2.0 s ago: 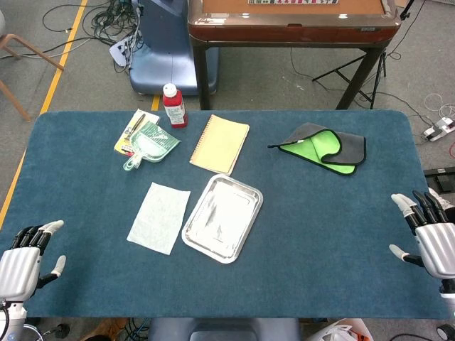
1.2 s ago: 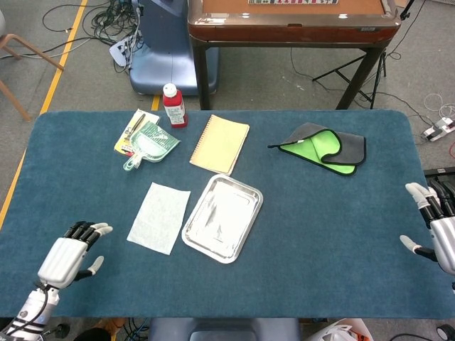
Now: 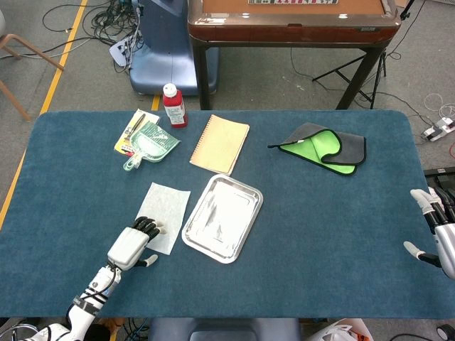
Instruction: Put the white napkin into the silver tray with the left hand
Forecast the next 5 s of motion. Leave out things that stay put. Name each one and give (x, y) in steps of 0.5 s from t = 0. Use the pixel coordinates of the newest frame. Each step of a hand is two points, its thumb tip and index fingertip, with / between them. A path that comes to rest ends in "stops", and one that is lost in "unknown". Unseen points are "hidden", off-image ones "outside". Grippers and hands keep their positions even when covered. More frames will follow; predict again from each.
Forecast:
white napkin: (159, 217) (159, 217) (159, 217) (160, 210) (159, 193) (160, 189) (175, 194) (228, 220) (227, 220) (226, 222) (216, 218)
left robot hand: (156, 256)/(165, 232) (160, 255)/(168, 231) (161, 253)/(170, 229) (164, 243)/(170, 222) (160, 220)/(165, 209) (158, 212)/(160, 209) (171, 210)/(173, 206) (216, 238)/(220, 232) (213, 238)/(216, 233) (216, 241)/(219, 236) (211, 238)/(213, 233)
right robot hand: (405, 242)/(411, 191) (407, 243)/(415, 192) (411, 244)/(419, 193) (412, 245)/(421, 193) (413, 245)/(422, 193) (412, 244)/(421, 193) stops

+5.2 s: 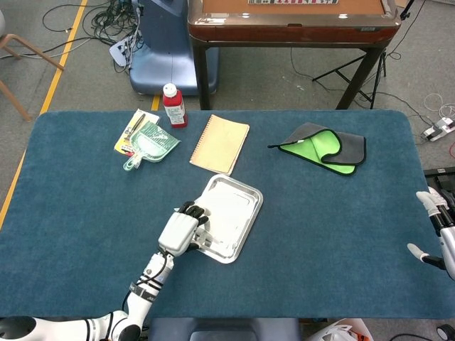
white napkin: (210, 215) (218, 218) (223, 218) stops
left robot hand: (205, 234)/(208, 229) (214, 244)/(215, 239) (223, 246)/(227, 239) (228, 254)/(239, 220) (232, 256)/(248, 220) (228, 253)/(243, 216) (230, 249)/(244, 212) (226, 255)/(241, 217) (208, 250)/(221, 210) (160, 237)/(164, 195) (110, 240)/(107, 196)
right robot hand: (408, 244)/(417, 193) (407, 245)/(416, 194) (409, 246)/(418, 195) (411, 248)/(420, 197) (410, 249)/(420, 198) (411, 249)/(421, 198) (414, 250)/(425, 199) (411, 250)/(422, 199) (412, 250)/(423, 198) (408, 248)/(415, 197) (396, 246)/(399, 195)

